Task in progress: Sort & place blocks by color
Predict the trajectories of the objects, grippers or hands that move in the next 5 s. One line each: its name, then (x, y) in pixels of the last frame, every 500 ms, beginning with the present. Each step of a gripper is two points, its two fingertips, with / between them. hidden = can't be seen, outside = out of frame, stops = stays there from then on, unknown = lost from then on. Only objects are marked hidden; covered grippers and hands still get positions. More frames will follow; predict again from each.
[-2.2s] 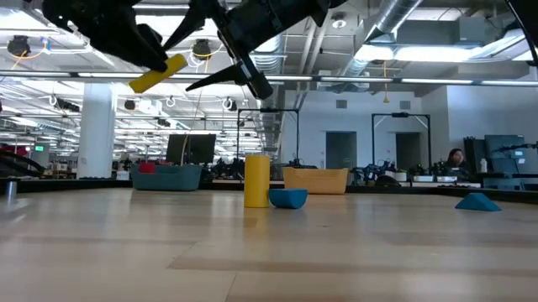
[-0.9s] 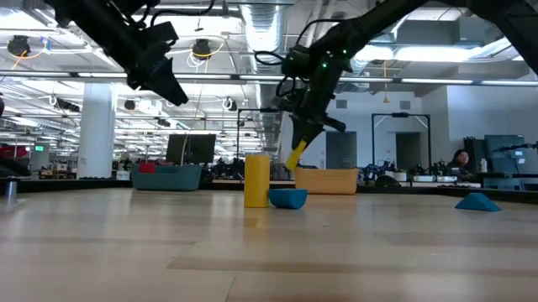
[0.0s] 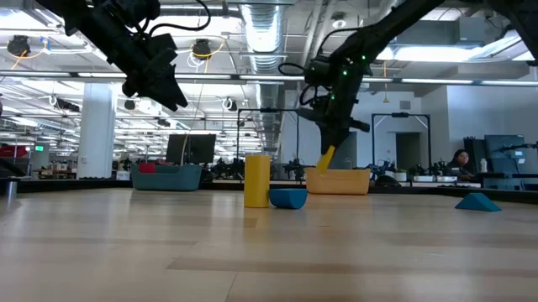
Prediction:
yellow flat block: (325, 159) (333, 171) hidden hidden hidden hidden hidden hidden hidden hidden hidden
robot's left gripper: (177, 109)/(186, 105) (178, 108)/(187, 104) (173, 93)/(181, 82) (191, 34)/(188, 11) (181, 6)/outside (208, 14)/outside outside outside outside outside outside
robot's right gripper: (322, 152)/(325, 152) (327, 166)/(335, 168) (318, 130)/(335, 135) (332, 106)/(358, 116) (378, 58)/(413, 80) outside outside outside outside outside outside

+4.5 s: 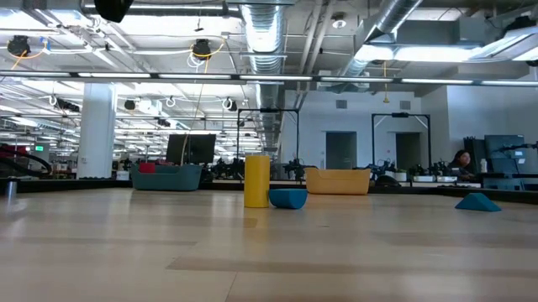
long blue block: hidden hidden hidden (480, 213) (480, 213) (496, 215) (521, 219) hidden (536, 216) (533, 216) (527, 216)
robot's left gripper: outside outside outside outside (181, 18)/outside (183, 47)/(193, 17) (191, 58)/(201, 30) (209, 59)/(218, 33) (217, 49)/(223, 25) (215, 56)/(224, 33) (206, 71)/(215, 50)
robot's right gripper: outside outside outside (492, 117)/(481, 119) (436, 153)/(446, 165) (459, 195)/(495, 203) outside outside outside outside/(536, 214) outside

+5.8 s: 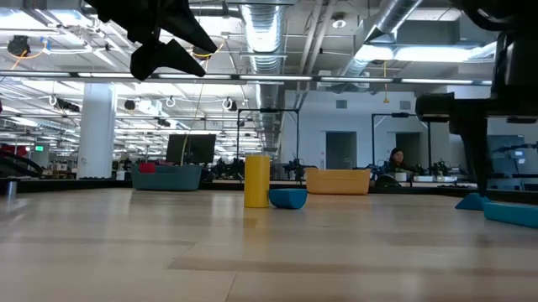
long blue block: (518, 215) (526, 207) (530, 221) (519, 221) stops
robot's left gripper: (205, 73)/(215, 52) (205, 73)/(215, 52) (205, 73)/(215, 54) (205, 73)/(215, 55) (205, 74)/(214, 53) (198, 78)/(207, 58) stops
robot's right gripper: outside/(483, 197) outside/(489, 228) outside/(521, 224) outside (519, 155)/(472, 161) outside/(523, 188) outside outside outside/(478, 133) outside/(476, 127) outside/(476, 234)

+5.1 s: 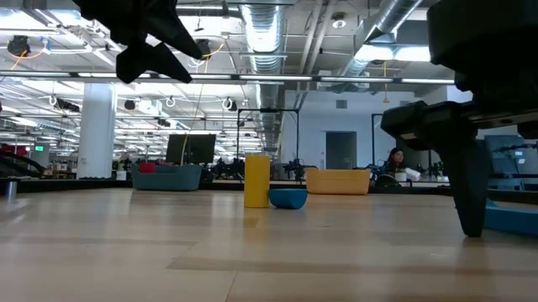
long blue block: (515, 221) (515, 221) (510, 221) (510, 221) (510, 221) (510, 221) (510, 221) (510, 221) (500, 202) (489, 184) (407, 71)
robot's left gripper: (192, 80)/(201, 59) (184, 79)/(194, 57) (182, 76)/(192, 53) (179, 69)/(189, 44) (181, 67)/(190, 43) (181, 67)/(190, 44) (172, 74)/(181, 49) (174, 77)/(185, 56) (185, 87)/(195, 71) (190, 82)/(200, 63) (250, 30)/outside
robot's right gripper: outside/(474, 242) (506, 244)/(490, 243) (457, 131)/(455, 132) (522, 109)/(521, 109) (472, 56)/(469, 58) (509, 74)/(483, 84) outside/(489, 198) outside (529, 253)/outside (504, 195)/(510, 197) (404, 66)/(401, 71)

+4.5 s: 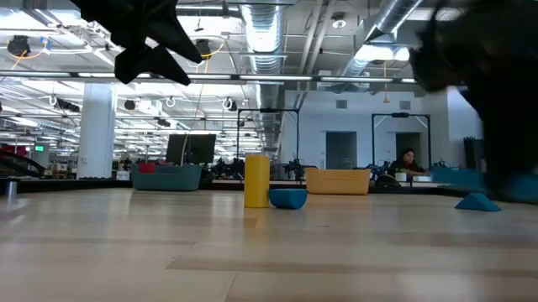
long blue block: (489, 184) (407, 71) (368, 49) (340, 44) (318, 47) (250, 54) (199, 67) (168, 107) (175, 100) (173, 88) (181, 68)
robot's left gripper: (190, 82)/(200, 63) (250, 30)/outside (316, 48)/(329, 2) (315, 57)/(327, 26) (320, 43)/(321, 39) (238, 49)/(239, 48) (200, 54)/(201, 53) (157, 102)/(158, 101) (179, 87)/(181, 86) (171, 82)/(172, 80) (175, 51)/(176, 49)
robot's right gripper: (504, 195)/(510, 197) (404, 66)/(401, 71) (345, 65)/(344, 65) (342, 55)/(341, 54) (328, 50)/(329, 48) (316, 36)/(330, 43) (355, 30)/(363, 33) (384, 120)/(388, 124) (359, 86)/(360, 89) (392, 54)/(392, 55) (388, 39)/(388, 39)

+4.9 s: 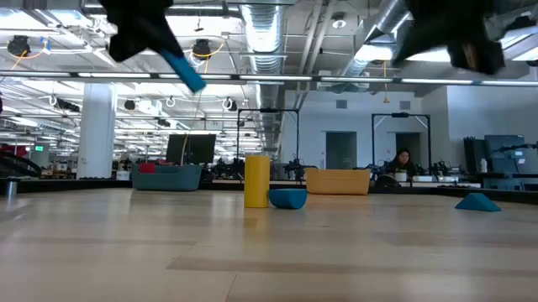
blue triangular block: (477, 203) (477, 203) (477, 203) (477, 203) (477, 203) (476, 202) (456, 188) (437, 173) (410, 143) (363, 67) (341, 19)
robot's left gripper: (178, 62)/(179, 60) outside outside outside outside outside outside outside outside (226, 25)/outside (304, 19)/outside
robot's right gripper: (397, 68)/(397, 69) (408, 48)/(409, 49) (433, 58)/(433, 59) (479, 108)/(486, 113) (471, 176)/(483, 179) (466, 180)/(479, 184) (468, 192)/(481, 193) (466, 211)/(473, 210) (404, 145)/(409, 154) (359, 62)/(359, 77) outside/(328, 15)

